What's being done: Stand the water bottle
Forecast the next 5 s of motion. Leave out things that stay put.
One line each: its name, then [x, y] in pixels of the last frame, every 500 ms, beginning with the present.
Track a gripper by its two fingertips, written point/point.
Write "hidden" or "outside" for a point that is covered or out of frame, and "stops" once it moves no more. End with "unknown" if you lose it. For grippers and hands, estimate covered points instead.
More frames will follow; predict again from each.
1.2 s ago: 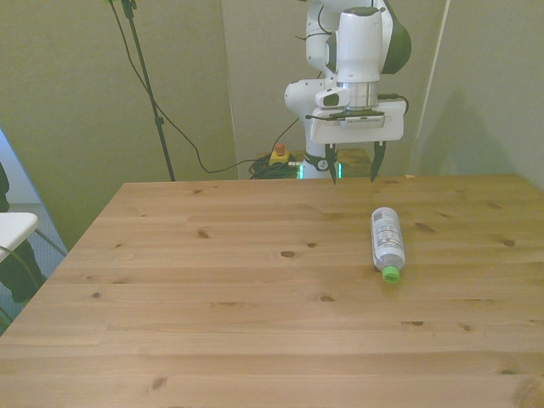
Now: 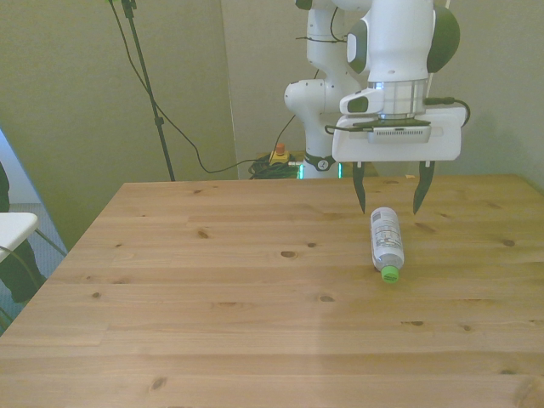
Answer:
white bottle with green cap: [388, 242] [388, 242] [388, 242] [388, 242] [388, 242] [389, 242] [387, 241] [381, 231] [362, 222] [330, 241] [295, 266]
robot gripper: [364, 213]/[415, 214] [366, 245]/[416, 249] [364, 268]/[413, 273] [364, 279]/[411, 285] [365, 281]/[409, 286] [371, 282]/[402, 286] [375, 280]/[397, 284] [370, 256]/[393, 260] [347, 217]/[372, 225] [307, 218]/[330, 231] [268, 237]/[289, 253]

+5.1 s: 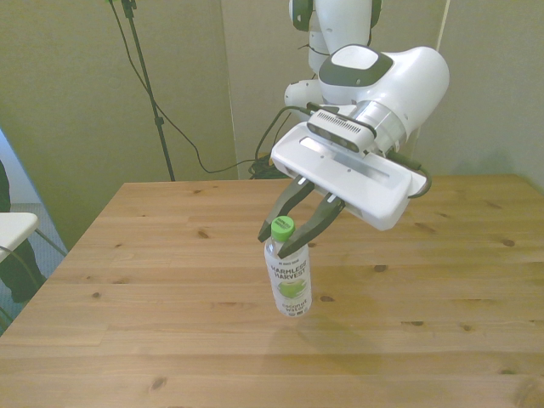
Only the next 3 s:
white bottle with green cap: [288, 271] [284, 286] [279, 301] [276, 309] [282, 300] [279, 303] [278, 303]
robot gripper: [260, 241]/[280, 258] [255, 256]/[274, 274] [249, 271]/[267, 290] [245, 279]/[264, 300] [245, 277]/[269, 303] [255, 247]/[300, 284] [303, 218]/[354, 245]

